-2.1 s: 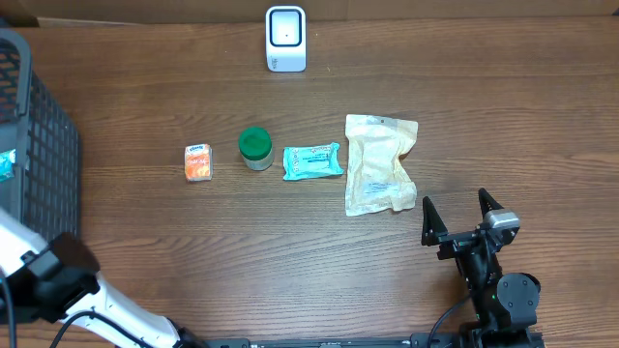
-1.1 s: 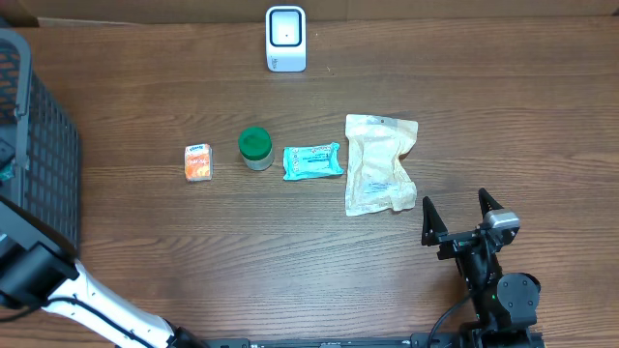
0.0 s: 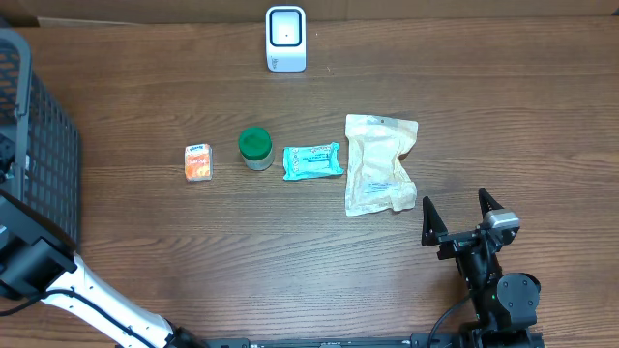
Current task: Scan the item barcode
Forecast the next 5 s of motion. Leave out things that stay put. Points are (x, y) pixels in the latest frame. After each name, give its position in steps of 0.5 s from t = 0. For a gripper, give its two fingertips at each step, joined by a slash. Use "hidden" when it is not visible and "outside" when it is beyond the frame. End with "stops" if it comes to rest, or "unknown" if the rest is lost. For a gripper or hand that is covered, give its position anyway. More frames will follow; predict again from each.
small teal tissue pack: hidden hidden hidden hidden (133, 84) (232, 158) (232, 173) stops
robot's left gripper: outside/(13, 159) (13, 183)/(27, 163) (25, 168)/(25, 168) outside (174, 109)/(174, 109) (230, 167)/(231, 167) (207, 154)/(233, 149) (37, 100)/(94, 74) (10, 120)/(69, 92) stops
robot's right gripper: (428, 199)/(478, 190) (428, 199)/(478, 190) (428, 199)/(478, 190) (428, 199)/(478, 190) (428, 199)/(478, 190) (428, 199)/(478, 190) (428, 199)/(478, 190) (428, 199)/(478, 190) (428, 199)/(478, 190) (424, 199)/(474, 185) (402, 195)/(444, 169)

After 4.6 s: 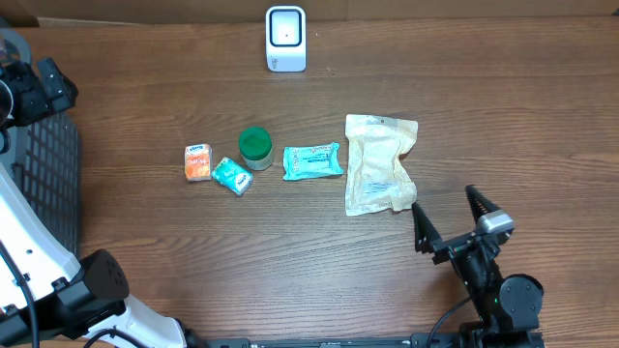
small teal tissue pack: (232, 176) (232, 176) (232, 176) (232, 176) (233, 177) (233, 177) (232, 176) (231, 176) (231, 176) (229, 178) (234, 164)
jar with green lid: (256, 148) (256, 148) (256, 148) (256, 148) hidden (263, 146) (280, 142) hidden hidden (293, 138) (295, 138)
teal wet wipes packet: (312, 161) (312, 161) (312, 161) (312, 161) (312, 161) (312, 161) (322, 164) (329, 167) hidden hidden (331, 167)
robot's right gripper: (417, 204)/(465, 187) (396, 180)/(436, 155) (280, 150)/(318, 128) (253, 145)/(292, 126) (211, 142)/(230, 133) (215, 144)/(234, 139) (234, 141)/(255, 139) (244, 166)/(265, 158) (233, 175)/(247, 167) (231, 187)/(243, 180) (242, 189)/(242, 189)

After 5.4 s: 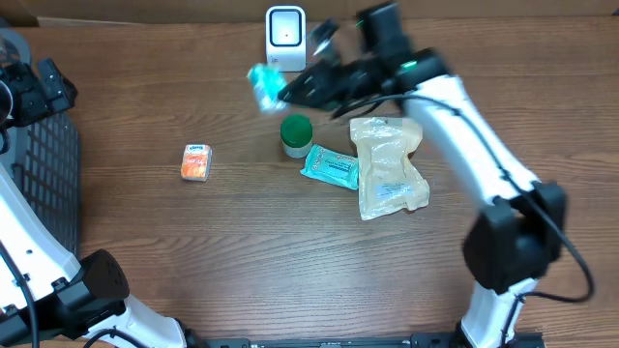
small teal tissue pack: (267, 87) (311, 58) (295, 102) hidden hidden (284, 11) (271, 4) (427, 22) (482, 109) (494, 139) (505, 152)
robot's right gripper: (284, 97)/(284, 97) (323, 75)/(323, 75) (307, 108)/(307, 108) (307, 1)/(307, 1) (301, 25)/(301, 25) (296, 21)/(297, 21) (277, 12)/(277, 11) (436, 28)/(437, 29) (487, 127)/(488, 127) (510, 163)/(510, 163) (499, 117)/(521, 141)

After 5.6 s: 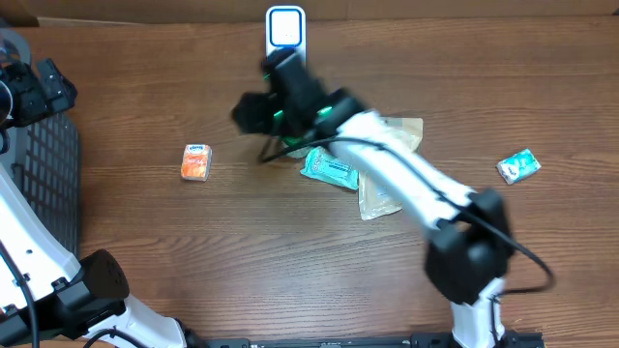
small orange tissue pack: (196, 162) (196, 162) (196, 160) (197, 160) (197, 162) (244, 168) (259, 187) stops
robot's right gripper: (235, 119)/(261, 120) (203, 169)/(225, 164) (196, 180)/(215, 171) (198, 166)/(205, 163) (209, 170)/(209, 170) (256, 175)/(256, 174) (259, 186)/(272, 183) (269, 188)/(284, 188) (264, 187)/(273, 188) (256, 177)/(275, 173) (266, 206)/(277, 205)

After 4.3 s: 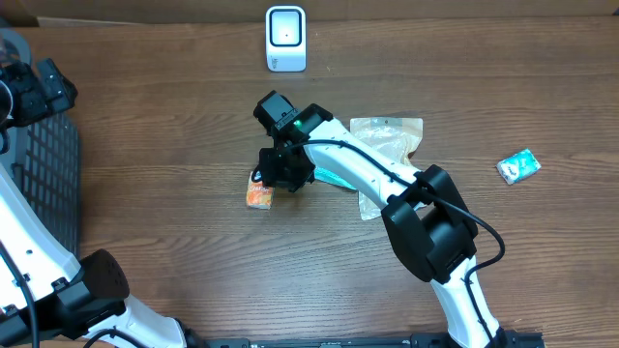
small orange tissue pack: (260, 190) (260, 190) (257, 185) (256, 179) (242, 189) (240, 192) (238, 192) (237, 187) (235, 160) (291, 76) (310, 53)
robot's right gripper: (267, 185)/(279, 185) (258, 201)/(270, 199) (262, 200)/(273, 198) (262, 193)/(263, 192) (246, 204)/(254, 199) (245, 201)/(259, 197) (244, 202)/(257, 198) (244, 198)/(255, 196) (249, 190)/(249, 190) (306, 81)/(306, 82) (322, 73)/(322, 74)

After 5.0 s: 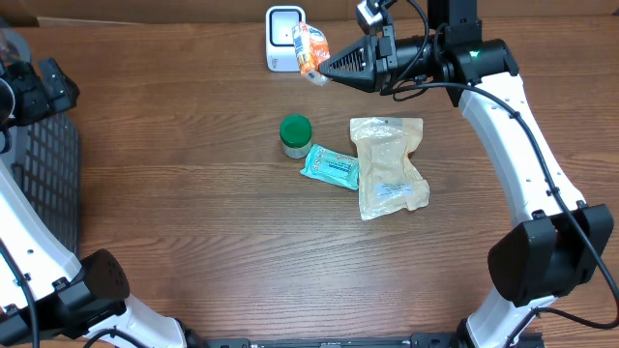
small orange tissue pack: (310, 53) (308, 37) hidden (306, 6) (303, 18) (291, 31) hidden (457, 104) (486, 155) stops
robot's right gripper: (322, 73)/(322, 74) (315, 60)/(315, 60) outside (317, 4)/(317, 4) (313, 29)/(313, 29) (296, 36)/(297, 36) (321, 35)/(322, 35) (465, 116)/(465, 116) (491, 155)/(494, 157) (490, 155)/(514, 174) (428, 105)/(463, 124)

